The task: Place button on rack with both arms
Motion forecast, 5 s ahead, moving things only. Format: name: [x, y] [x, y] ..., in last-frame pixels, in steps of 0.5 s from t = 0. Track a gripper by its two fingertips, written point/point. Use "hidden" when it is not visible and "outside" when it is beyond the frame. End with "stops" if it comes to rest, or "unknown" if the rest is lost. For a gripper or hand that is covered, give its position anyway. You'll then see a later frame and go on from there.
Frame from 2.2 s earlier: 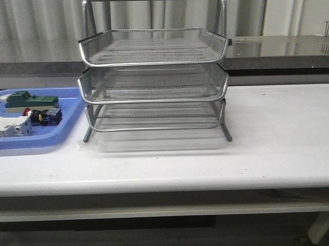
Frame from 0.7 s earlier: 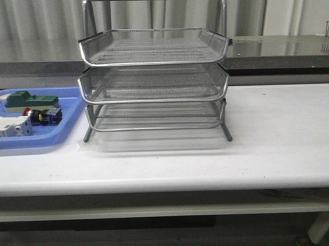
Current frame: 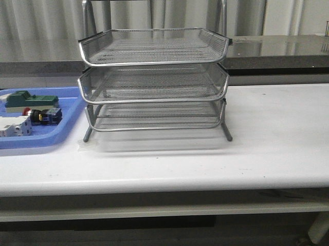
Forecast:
middle silver mesh tray: [153, 84] [153, 84] [153, 84] [153, 84] [153, 84] [153, 83] [152, 82] [151, 87] [151, 92] [152, 98] [153, 99]
robot's right gripper: outside outside [276, 55]/[305, 82] [229, 72]/[248, 96] [211, 84]/[227, 107] [208, 81]/[220, 98] [213, 88]/[217, 93] [213, 97]/[216, 100] [225, 112]/[228, 117] [230, 115]/[235, 120] [226, 106]/[250, 130]

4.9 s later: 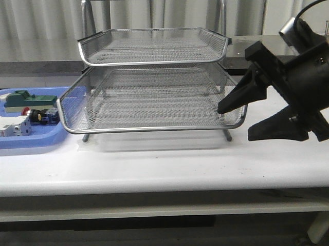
robot's right gripper: [224, 111]/[247, 135] [262, 72]/[290, 91] outside outside outside stops

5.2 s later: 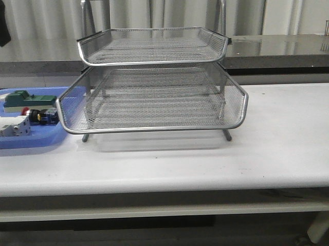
red-capped push button: [42, 116] [42, 116] [42, 116] [41, 117] [42, 100] [30, 65] [16, 22] [66, 27] [138, 66] [155, 88] [158, 101]
robot's left gripper: outside [28, 74]/[39, 87] [43, 107]/[52, 119] [45, 117]/[54, 129] [48, 102]/[52, 108] [36, 65]/[41, 70] [14, 11]/[22, 16] [65, 19]/[73, 22] [156, 53]/[165, 58] [167, 85]/[176, 91] [164, 82]/[178, 92]

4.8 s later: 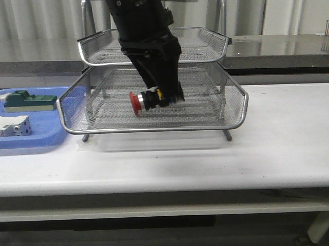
robot's left gripper: [165, 84]/[178, 93] [163, 73]/[179, 83] [102, 13]/[121, 16] outside outside outside stops
robot's right gripper: outside outside outside outside outside outside outside outside outside outside [235, 148]/[235, 148]

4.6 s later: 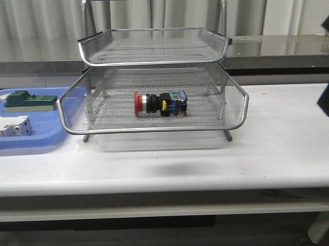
middle silver mesh tray: [153, 99] [153, 99] [152, 97] [153, 89] [154, 83] stops
red-capped push button: [160, 104] [160, 104] [159, 101] [158, 90] [159, 82] stops
robot's right gripper: outside [218, 156]/[218, 156] [184, 160]/[184, 160] [174, 134]/[174, 134] [181, 118]/[181, 118] [194, 95]/[194, 95] [319, 29]/[319, 29] outside outside outside outside

